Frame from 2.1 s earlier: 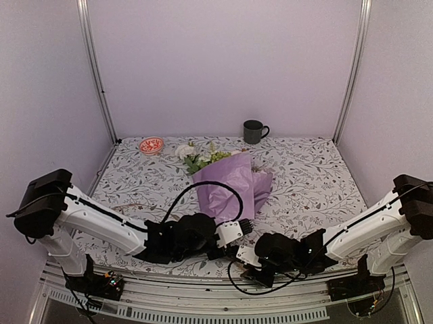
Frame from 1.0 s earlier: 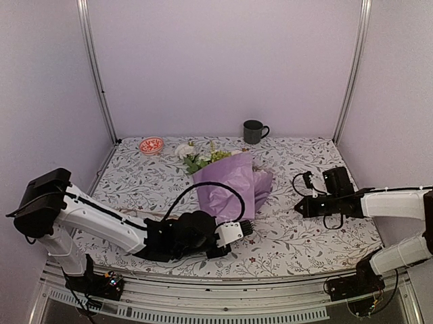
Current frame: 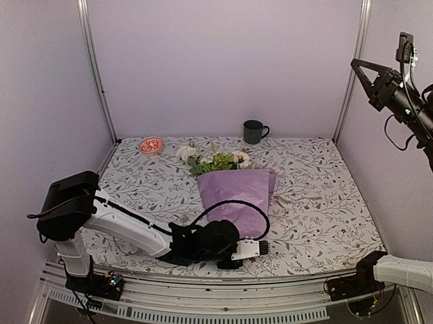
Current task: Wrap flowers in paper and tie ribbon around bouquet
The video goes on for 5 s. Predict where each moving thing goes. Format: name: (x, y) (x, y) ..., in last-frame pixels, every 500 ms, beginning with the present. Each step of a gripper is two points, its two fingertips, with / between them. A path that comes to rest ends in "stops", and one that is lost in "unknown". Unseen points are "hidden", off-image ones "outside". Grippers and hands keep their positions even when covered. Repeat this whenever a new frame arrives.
tan ribbon: (277, 204) (278, 204) (279, 205) (277, 205) (270, 206) (265, 207) (262, 206) (259, 205) (256, 203) (253, 208) (252, 211)
robot's left gripper: (249, 250)/(249, 250) (250, 249)/(250, 249) (252, 249)/(252, 250) (237, 202)/(254, 228) (122, 247)/(150, 254) (134, 239)/(149, 241) (173, 207)/(173, 207) (247, 201)/(247, 201) (261, 194)/(261, 194) (246, 204)/(246, 204) (239, 206)/(239, 206)
robot's right gripper: (348, 63)/(348, 63) (270, 134)/(274, 134) (238, 210)/(239, 210) (243, 218)/(244, 218) (243, 218)/(244, 218) (244, 218)/(245, 217) (244, 218)/(245, 218) (242, 221)/(243, 221) (252, 215)/(255, 215) (259, 222)/(263, 223) (261, 205)/(267, 206)

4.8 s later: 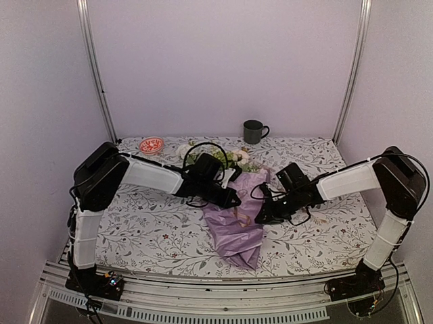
robot's left gripper: (239, 204)/(239, 204) (240, 207)/(240, 207) (240, 208)/(240, 208) (239, 209)/(239, 209) (237, 213)/(237, 213) (245, 214)/(245, 214) (246, 211)/(246, 211) (244, 206)/(244, 206) stops
robot's right gripper: (257, 220)/(260, 221) (269, 183)/(285, 185) (273, 204)/(274, 204) (264, 167)/(265, 166) (239, 186)/(239, 186) (232, 194)/(233, 194) (233, 196)/(236, 197) (236, 192)/(239, 195) (242, 187)/(246, 190) (247, 207)/(253, 208) (250, 216)/(252, 217)

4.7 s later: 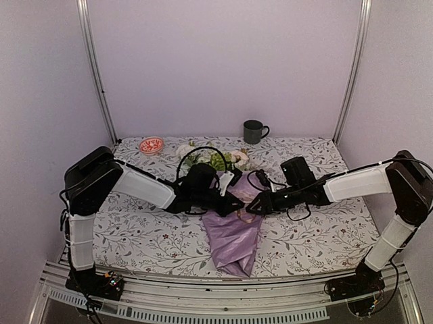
tan ribbon: (246, 211) (246, 209) (246, 208) (242, 206) (242, 205) (244, 206) (245, 207) (246, 208) (242, 205) (234, 206) (236, 205)
robot's left gripper: (242, 205)/(242, 205) (242, 205)/(242, 205) (240, 199)/(246, 206) (233, 186)/(234, 191) (236, 183)/(236, 184) (247, 186)/(249, 191) (244, 199)/(245, 205) (239, 203)/(239, 203) (237, 184)/(237, 184) (210, 195)/(210, 195) (219, 197)/(219, 197)
robot's right gripper: (247, 210)/(253, 211) (250, 213)/(250, 213) (254, 211)/(254, 211) (254, 211)/(255, 211) (254, 209)/(255, 209) (256, 209)/(256, 210) (256, 210)/(256, 210) stops

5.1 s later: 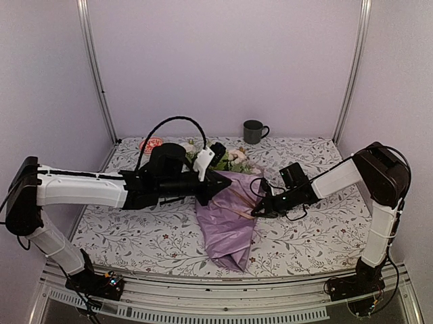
tan ribbon: (238, 205) (235, 207) (232, 209) (230, 211) (232, 210) (240, 204) (243, 200) stops
robot's left gripper: (230, 184)/(230, 184) (223, 192)/(223, 192) (189, 201)/(191, 203) (210, 191)/(215, 201) (224, 196)/(227, 202) (227, 202)/(230, 208) (227, 202)/(230, 207) (227, 202)/(230, 207) (232, 200)/(237, 209) (237, 203)/(242, 215) (237, 206)/(237, 206)
robot's right gripper: (254, 213)/(254, 213) (253, 213)/(254, 213) (253, 213)/(253, 213) (252, 213)/(252, 213) (251, 208)/(251, 208) (255, 190)/(255, 190) (258, 174)/(258, 174) (238, 177)/(238, 177) (239, 182)/(240, 182) stops

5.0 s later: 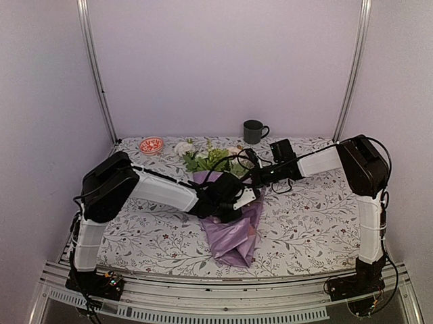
robot's left gripper: (237, 206)/(237, 206) (241, 197)/(241, 197) (238, 186)/(238, 186) (239, 192)/(239, 192) (239, 194)/(239, 194) (240, 195)/(240, 195) (240, 197)/(240, 197) (241, 197)/(241, 197) (240, 197)/(240, 197) (242, 192)/(247, 198) (241, 199)/(244, 203)
robot's right gripper: (240, 183)/(240, 183) (243, 196)/(243, 196) (246, 204)/(247, 205) (256, 200)/(259, 202) (253, 191)/(255, 192) (250, 200)/(254, 203) (251, 201)/(256, 204) (250, 201)/(251, 202) (254, 207)/(254, 207) (261, 215)/(261, 215) (258, 192)/(259, 193)

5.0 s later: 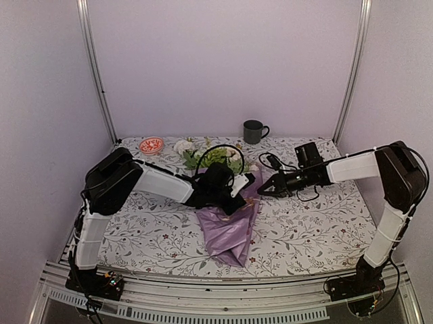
tan ribbon: (244, 205) (240, 207) (240, 208) (240, 208) (243, 207) (250, 203) (257, 202) (260, 203) (252, 204) (247, 207) (243, 207)
robot's left gripper: (241, 199)/(244, 203) (241, 199)/(245, 203) (240, 198)/(244, 202) (240, 198)/(244, 201) (240, 197)/(244, 202) (239, 196)/(244, 202) (238, 196)/(244, 203) (238, 193)/(245, 202) (236, 199)/(243, 209) (234, 202)/(242, 212) (239, 181)/(246, 192)
robot's right gripper: (258, 192)/(259, 193) (244, 197)/(248, 197) (248, 210)/(252, 208) (249, 211)/(249, 211) (256, 206)/(257, 206) (267, 197)/(268, 197) (288, 195)/(288, 196) (283, 195)/(283, 195) (264, 191)/(264, 191) (245, 209)/(245, 209) (245, 210)/(245, 210)

